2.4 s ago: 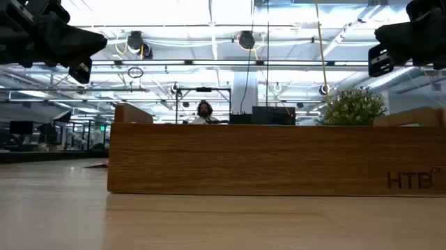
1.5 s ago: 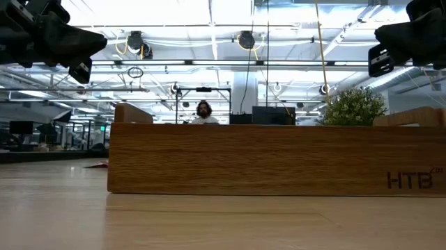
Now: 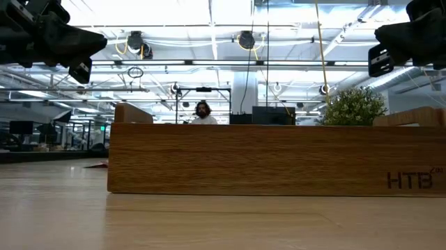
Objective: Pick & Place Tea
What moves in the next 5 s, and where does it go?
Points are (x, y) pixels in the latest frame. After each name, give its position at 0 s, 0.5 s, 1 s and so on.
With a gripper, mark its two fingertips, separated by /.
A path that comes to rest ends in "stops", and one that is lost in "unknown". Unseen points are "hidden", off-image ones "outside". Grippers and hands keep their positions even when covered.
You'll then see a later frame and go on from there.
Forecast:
robot's right gripper: (377, 49)/(377, 49) (377, 48)/(377, 48) (377, 49)/(377, 49) (377, 42)/(377, 42) (377, 42)/(377, 42) (347, 55)/(347, 55) (323, 105)/(321, 99) (307, 158)/(298, 151) (301, 168)/(294, 161) (299, 166)/(298, 165) (293, 156)/(293, 155)

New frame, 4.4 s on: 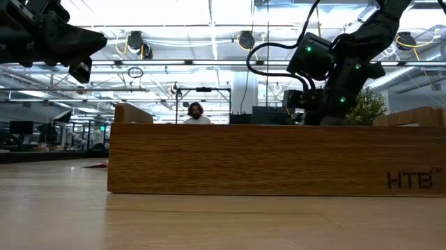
red strawberry tea packet: hidden hidden (268, 126) (252, 85) (242, 79) (232, 73) (224, 69) (221, 68) (219, 67) (206, 57) (191, 45)
robot's left gripper: (108, 40)/(106, 37) (108, 40)/(106, 37) (108, 40)/(106, 37) (110, 29)/(108, 27) (139, 39)/(139, 36) (205, 58)/(207, 55) (209, 63)/(217, 48) (210, 60)/(217, 46) (216, 65)/(220, 58) (215, 43)/(216, 43) (191, 29)/(191, 29)
robot's right gripper: (300, 168)/(297, 165) (297, 161)/(296, 161) (281, 129)/(280, 129) (260, 91)/(260, 91) (251, 89)/(251, 89) (233, 87)/(233, 86) (231, 80)/(231, 79) (227, 72)/(227, 72) (227, 70)/(227, 69) (227, 78)/(228, 76) (235, 76)/(239, 73)

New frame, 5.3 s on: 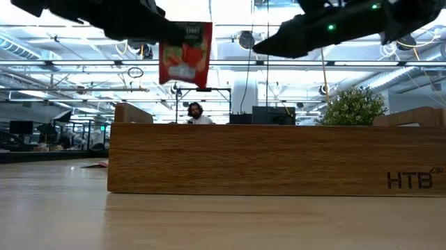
red strawberry tea packet: (185, 54) (202, 83) (189, 82) (188, 98) (189, 117) (190, 135) stops
robot's left gripper: (188, 32)/(188, 32) (204, 59)/(204, 59) (189, 56)/(189, 56) (190, 99)/(190, 99) (195, 91)/(195, 91) (197, 91)/(194, 90) (193, 24)/(191, 20) outside outside stops
robot's right gripper: (254, 49)/(258, 48) (262, 48)/(266, 48) (262, 48)/(266, 48) (262, 48)/(266, 48) (262, 48)/(266, 48) (263, 52)/(266, 51) (265, 65)/(268, 65) (325, 132)/(326, 128) (376, 159)/(376, 156) (380, 173)/(380, 170) (378, 170)/(378, 170)

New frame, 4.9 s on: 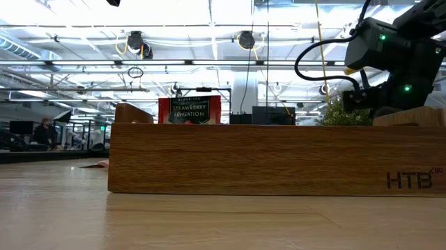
red strawberry tea packet: hidden hidden (277, 95) (252, 82) (240, 75) (236, 77) (235, 79) (232, 73) (219, 60) (205, 53) (191, 77)
robot's left gripper: outside outside outside (193, 39)/(197, 31) (221, 56)/(225, 48) (223, 64)/(228, 56) (224, 68)/(228, 60) (225, 61)/(225, 61) (208, 16)/(208, 16) (186, 15)/(186, 15) (174, 38)/(174, 38)
robot's right gripper: (381, 172)/(380, 171) (352, 146)/(352, 146) (286, 104)/(285, 104) (245, 94)/(245, 93) (236, 86)/(236, 85) (234, 85)/(234, 85) (233, 84)/(233, 84) (234, 86)/(234, 82) (252, 90)/(255, 85) (266, 70)/(270, 68) (266, 71)/(270, 68)

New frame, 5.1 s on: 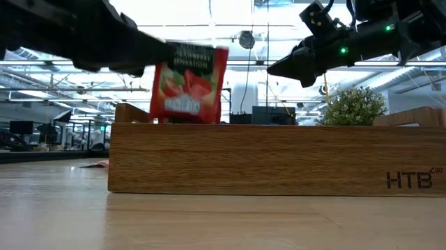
red strawberry tea packet: (189, 83) (186, 99) (197, 134) (197, 134) (196, 134) (196, 135) (196, 135) (194, 134) (191, 133) (188, 132) (181, 115)
robot's left gripper: (178, 51)/(178, 51) (180, 66)/(178, 65) (186, 67)/(180, 64) (177, 18)/(169, 11) (179, 19)/(171, 7) (183, 25)/(176, 15) stops
robot's right gripper: (266, 71)/(270, 68) (266, 72)/(270, 69) (266, 72)/(270, 69) (256, 70)/(254, 72) (264, 46)/(260, 53) (254, 46)/(248, 62) (222, 108)/(224, 116) (219, 103)/(221, 113) (210, 108)/(213, 118) (206, 106)/(206, 106) (208, 92)/(208, 92)

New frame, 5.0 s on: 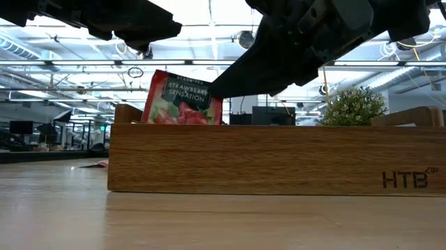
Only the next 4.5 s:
red strawberry tea packet: (190, 136) (190, 138) (190, 142) (191, 147) (191, 148) (191, 148) (194, 148) (204, 149) stops
red strawberry tea packet: (181, 115) (183, 121) (189, 135) (190, 148) (190, 151) (190, 151) (193, 151) (202, 151) stops
robot's left gripper: (184, 27)/(176, 19) (184, 27)/(176, 19) (183, 28)/(176, 19) (183, 30)/(175, 22) (183, 31)/(175, 23) (182, 34)/(174, 26) (183, 34)/(176, 28) (188, 41)/(182, 34) (197, 35)/(194, 29) (196, 102)/(196, 102)
robot's right gripper: (208, 92)/(208, 92) (210, 100)/(210, 100) (208, 98)/(209, 98) (200, 78)/(202, 81) (187, 42)/(187, 42) (175, 124)/(175, 124) (180, 144)/(180, 144) (192, 131)/(192, 131) (239, 43)/(239, 43) (292, 46)/(292, 46)

